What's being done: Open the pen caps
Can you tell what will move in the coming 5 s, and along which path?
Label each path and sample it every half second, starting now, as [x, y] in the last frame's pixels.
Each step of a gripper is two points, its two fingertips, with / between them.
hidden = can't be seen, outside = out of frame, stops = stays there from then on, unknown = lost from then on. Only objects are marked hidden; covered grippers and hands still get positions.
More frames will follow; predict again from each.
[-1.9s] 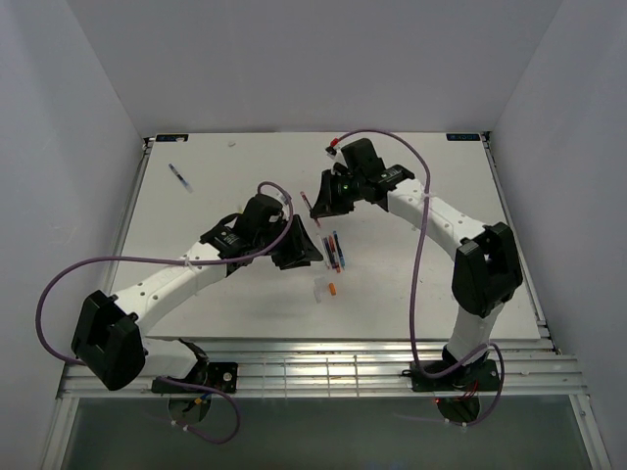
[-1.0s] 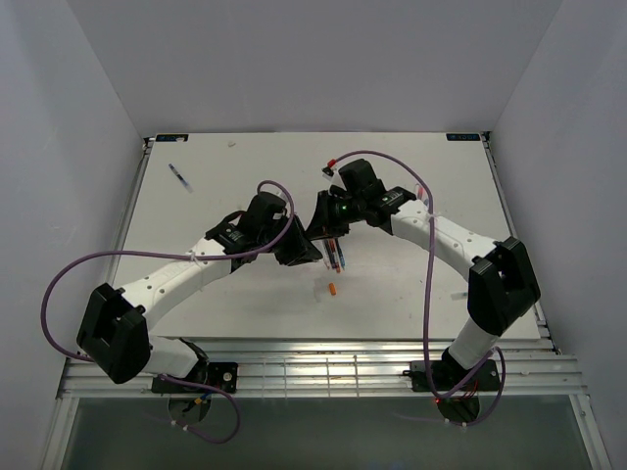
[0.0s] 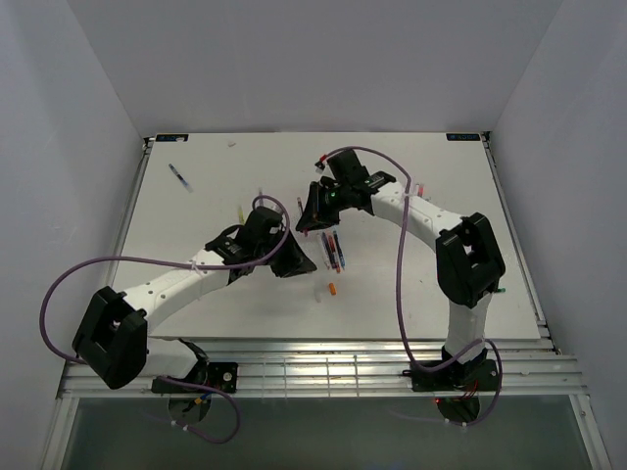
dark red pen: [303, 216] [325, 224] [347, 231] [351, 237] [340, 248] stops
light blue pen: [422, 213] hidden hidden hidden hidden [422, 213] [422, 213] [422, 213] [423, 215] [422, 227] [372, 245]
clear pen cap: [313, 271] [314, 284] [315, 296] [315, 302] stops
robot's left gripper: [313, 269]/[314, 268] [307, 294]/[309, 293] [311, 298]/[313, 297] [306, 305]/[315, 301] [304, 300]/[315, 296] [305, 290]/[316, 286] [305, 289]/[316, 285] [305, 291]/[316, 287] [306, 292]/[317, 288] [307, 290]/[319, 286] [332, 263]/[344, 259]
robot's right gripper: [299, 229]/[300, 229] [326, 219]/[327, 219] [352, 244]/[353, 244] [349, 249]/[351, 249] [342, 246]/[353, 247] [406, 210]/[416, 214] [426, 206]/[436, 210] [425, 202]/[434, 205] [424, 207]/[431, 210] [432, 225]/[433, 225] [363, 230]/[364, 230]

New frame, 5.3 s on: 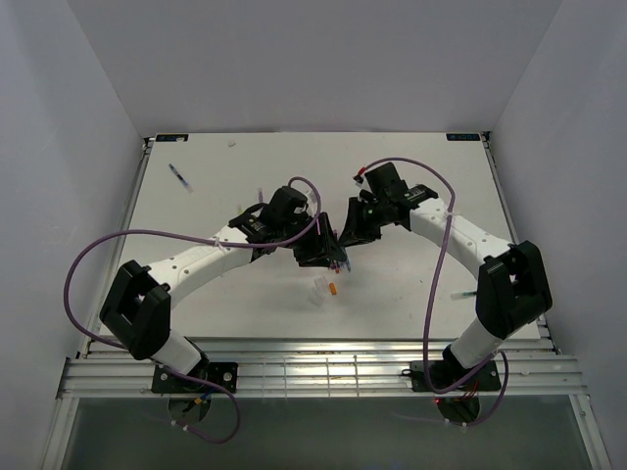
light blue pen: [346, 255] [337, 258] hidden hidden [345, 203] [349, 228] [350, 244] [348, 249] stops
robot's left gripper: [330, 264]/[345, 258] [334, 271]/[348, 267] [337, 275]/[340, 274] [335, 279]/[338, 278] [322, 273]/[325, 272] [304, 302]/[307, 301] [300, 308]/[303, 308] [302, 303]/[313, 299] [298, 300]/[310, 296] stops
robot's right gripper: [341, 243]/[342, 244] [330, 248]/[331, 248] [328, 245]/[329, 245] [322, 253]/[323, 253] [317, 230]/[319, 231] [347, 227]/[349, 228] [351, 234]/[353, 234] [342, 242]/[348, 242] [365, 201]/[376, 203] [408, 181]/[418, 184] [424, 189]/[435, 192]

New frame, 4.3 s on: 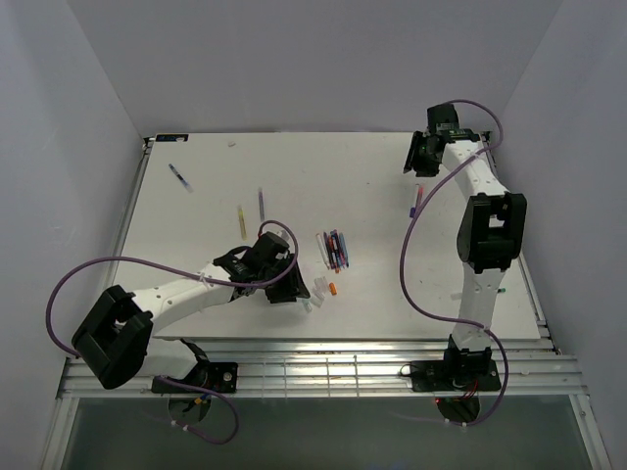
pink pen: [418, 202] [418, 202] [418, 202] [422, 208] [427, 219] [366, 248] [332, 265] [326, 272] [323, 275] [333, 305] [342, 273]
translucent pink cap: [420, 190] hidden hidden hidden hidden [341, 245] [324, 255] [320, 260] [317, 260] [296, 225] [293, 260]
robot's left gripper: [296, 298]/[309, 295] [297, 297]/[309, 294] [298, 296]/[311, 294] [299, 297]/[311, 294] [299, 295]/[311, 292] [313, 261]/[327, 253] [315, 262]/[330, 252] [321, 258]/[324, 256] [320, 259]/[323, 257] [298, 226]/[301, 223] [289, 271]/[292, 268]
robot's right gripper: [405, 172]/[415, 175] [420, 185]/[431, 188] [422, 196]/[432, 198] [419, 203]/[428, 206] [429, 216]/[429, 216] [368, 241]/[369, 241] [331, 269]/[331, 269] [324, 271]/[325, 271] [318, 270]/[319, 270] [330, 301]/[330, 301] [346, 263]/[347, 263]

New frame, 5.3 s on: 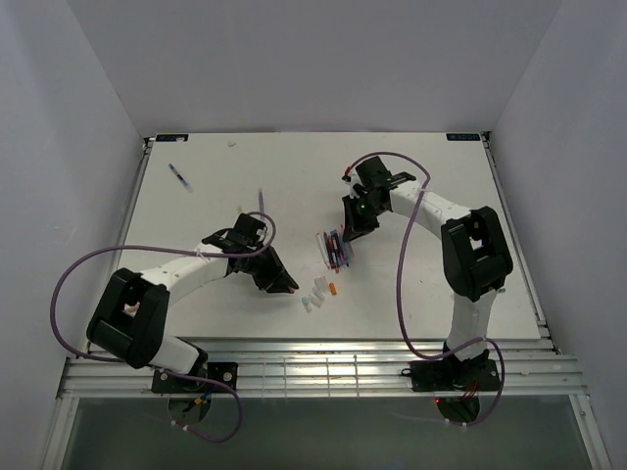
white marker: hidden [414, 201] [414, 201] [414, 201] [414, 201] [415, 201] [416, 200] [417, 201] [401, 210] [355, 224] hidden
translucent pink cap: [292, 290] [294, 299] [297, 302] stops
dark blue marker cap: hidden [411, 212] [411, 212] [411, 212] [411, 212] [413, 212] [413, 212] [414, 213] [400, 221] [357, 238] hidden
robot's left gripper: [294, 290]/[297, 287] [298, 298]/[301, 296] [295, 305]/[303, 300] [295, 304]/[306, 295] [296, 302]/[307, 294] [298, 299]/[309, 291] [299, 299]/[310, 290] [297, 297]/[308, 288] [297, 289]/[309, 281] [314, 268]/[325, 260] [329, 266]/[341, 259]
robot's right gripper: [346, 239]/[347, 239] [351, 238]/[352, 238] [345, 241]/[352, 241] [369, 189]/[380, 191] [403, 189]/[413, 192] [405, 195]/[415, 197] [415, 180]/[425, 183] [414, 197]/[423, 200] [408, 207]/[408, 207] [350, 215]/[351, 215] [325, 235]/[326, 235]

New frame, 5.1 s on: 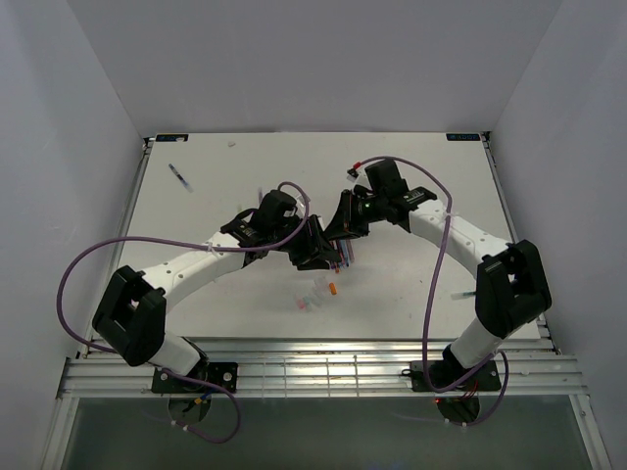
white marker: hidden hidden [312, 235] [300, 253] [296, 268] [302, 259] [301, 252] [299, 247] [298, 239] [296, 237] [285, 218]
robot's left gripper: [330, 265]/[341, 259] [333, 263]/[335, 262] [315, 256]/[318, 255] [306, 286]/[309, 285] [296, 288]/[299, 287] [307, 277]/[310, 275] [307, 269]/[310, 268] [304, 267]/[307, 266] [306, 265]/[309, 264] [314, 267]/[316, 265] [298, 246]/[301, 244]
robot's right gripper: [323, 237]/[324, 237] [320, 239]/[320, 239] [306, 230]/[306, 230] [318, 216]/[318, 216] [317, 212]/[322, 213] [292, 234]/[301, 237] [295, 239]/[307, 243] [297, 242]/[310, 246] [290, 246]/[291, 247] [287, 246]/[288, 247] [278, 224]/[281, 224]

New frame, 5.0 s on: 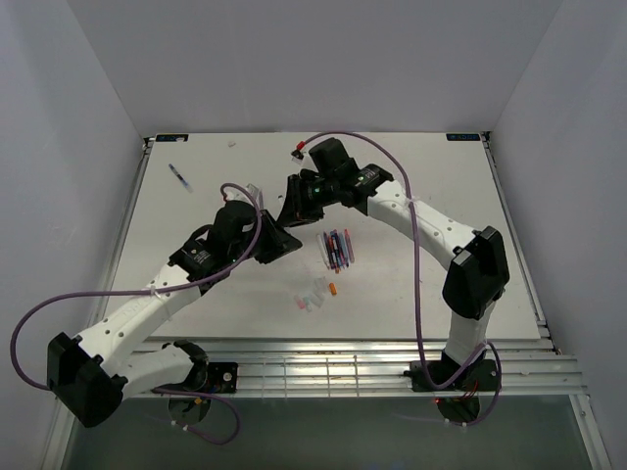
white marker: [284, 216] [283, 222] [285, 207] [301, 185] [359, 219] [359, 231] [364, 242] [354, 245] stops
robot's left gripper: [298, 246]/[300, 245] [294, 251]/[297, 249] [295, 283]/[297, 282] [296, 295]/[298, 294] [291, 312]/[293, 311] [292, 314]/[299, 311] [287, 311]/[300, 306] [262, 229]/[278, 219] [252, 205]/[266, 200] [245, 188]/[257, 185] [253, 189]/[264, 187]
robot's right gripper: [279, 224]/[281, 224] [282, 228]/[285, 228] [273, 223]/[275, 224] [296, 188]/[298, 188] [355, 222]/[357, 222] [354, 233]/[357, 233] [360, 246]/[364, 247] [350, 243]/[362, 243] [352, 239]/[364, 239] [360, 247]/[372, 247] [366, 256]/[378, 255]

